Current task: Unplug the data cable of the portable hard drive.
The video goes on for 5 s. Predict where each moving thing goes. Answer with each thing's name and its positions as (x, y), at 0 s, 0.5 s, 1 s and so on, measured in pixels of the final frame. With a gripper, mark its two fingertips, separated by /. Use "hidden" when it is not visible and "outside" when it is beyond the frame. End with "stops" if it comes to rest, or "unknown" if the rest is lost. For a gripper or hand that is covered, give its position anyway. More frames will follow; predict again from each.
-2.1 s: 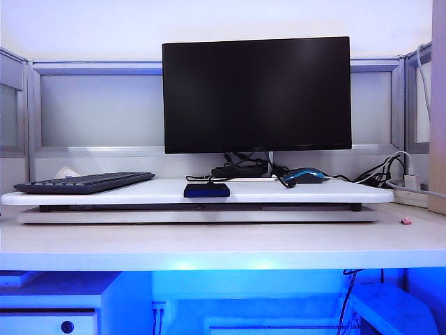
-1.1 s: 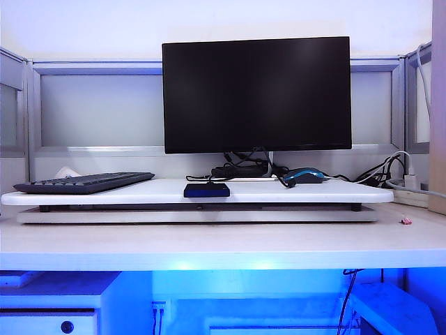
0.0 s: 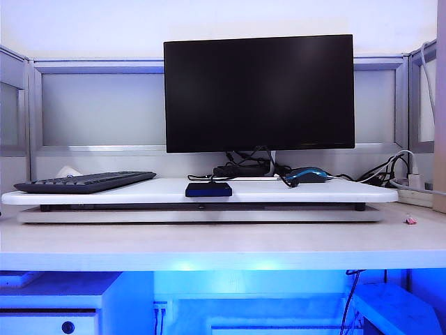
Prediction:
black portable hard drive: (208, 189) (208, 189) (208, 189) (208, 189) (208, 189) (208, 189) (208, 189) (208, 189) (208, 189) (212, 186) (233, 156)
black USB data cable: (256, 163) (256, 163) (256, 163) (256, 163) (256, 163) (256, 163) (256, 163) (256, 163) (257, 163) (259, 162) (283, 149)
robot's left gripper: outside (45, 35)/outside (104, 105)/(111, 49) (127, 160)/(131, 107) (166, 190)/(169, 139) (184, 190)/(186, 142) (187, 207)/(194, 159) (207, 206)/(213, 160) (209, 199)/(212, 176) (211, 188)/(212, 184) (235, 166)/(235, 162)
robot's right gripper: outside outside/(444, 13) (387, 14)/(430, 42) (350, 47)/(391, 72) (340, 56)/(380, 79) (334, 58)/(372, 79) (332, 57)/(370, 79) (332, 58)/(370, 78) (332, 58)/(370, 78) (327, 56)/(364, 77) (308, 47)/(336, 74)

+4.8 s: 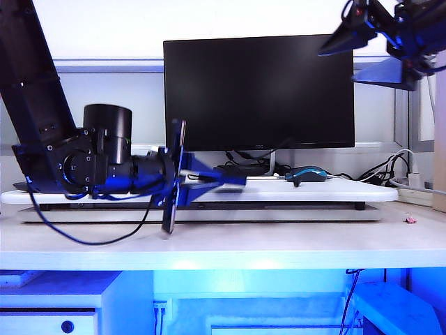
black portable hard drive: (224, 178) (247, 122) (275, 93) (281, 83) (287, 84) (288, 88) (287, 103) (246, 126) (187, 155) (179, 172) (178, 175)
black USB data cable: (272, 156) (301, 137) (338, 126) (341, 126) (345, 126) (348, 127) (365, 127) (371, 131) (358, 148) (360, 170) (358, 180)
robot's left gripper: (224, 181)/(224, 176) (243, 130)/(243, 125) (262, 98)/(262, 92) (269, 87)/(268, 81) (276, 87)/(275, 81) (275, 88)/(275, 82) (276, 118)/(275, 111) (225, 118)/(225, 113) (182, 157)/(185, 152) (174, 174)/(189, 137) (180, 153)/(193, 113)
robot's right gripper: (319, 51)/(351, 78) (304, 58)/(331, 85) (298, 63)/(324, 89) (294, 68)/(319, 91) (303, 67)/(306, 70) (302, 66)/(304, 67) (356, 62)/(357, 63) (334, 76)/(335, 77) (324, 112)/(326, 114) (325, 123)/(355, 144) (328, 135)/(360, 161)

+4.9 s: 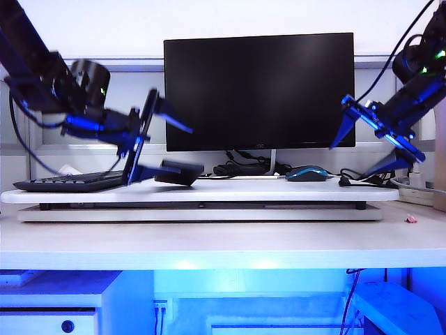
black portable hard drive: (179, 173) (176, 181) (174, 186) stops
robot's left gripper: (181, 170)/(193, 129) (172, 127)/(187, 88) (144, 97)/(172, 75) (113, 22)/(145, 1) outside outside outside outside outside outside outside
robot's right gripper: (330, 149)/(363, 175) (324, 93)/(354, 118) (319, 51)/(349, 73) outside outside outside outside outside outside outside outside

